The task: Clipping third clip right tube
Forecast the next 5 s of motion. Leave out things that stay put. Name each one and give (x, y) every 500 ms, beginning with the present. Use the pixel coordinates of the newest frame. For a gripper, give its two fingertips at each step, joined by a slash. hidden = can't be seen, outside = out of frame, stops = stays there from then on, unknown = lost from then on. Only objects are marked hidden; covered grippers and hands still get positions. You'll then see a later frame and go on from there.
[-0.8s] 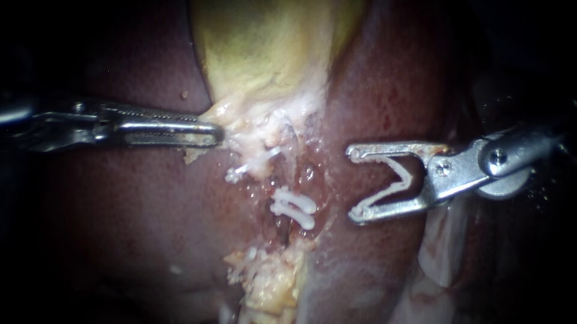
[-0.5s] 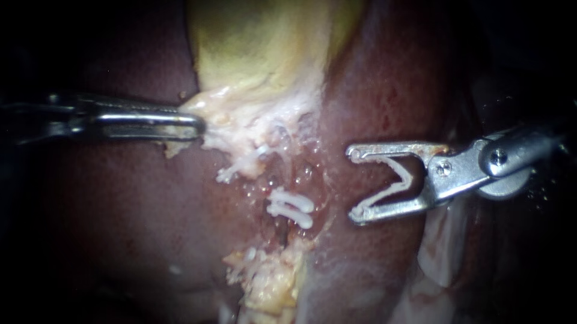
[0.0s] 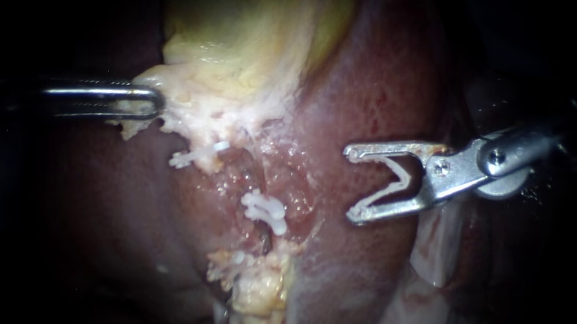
white plastic surgical clip: (380, 184) (344, 186) (317, 188) (293, 189) (284, 185) (270, 181) (267, 174) (267, 178) (267, 178) (265, 176) (263, 173)
right gripper: (345, 152)/(348, 217) (312, 157)/(310, 218) (288, 162)/(284, 218) (268, 165)/(261, 217) (260, 163)/(253, 210) (241, 159)/(240, 204) (236, 153)/(233, 199) (233, 157)/(233, 205) (230, 161)/(232, 202) (226, 166)/(227, 194) (224, 169)/(226, 186)

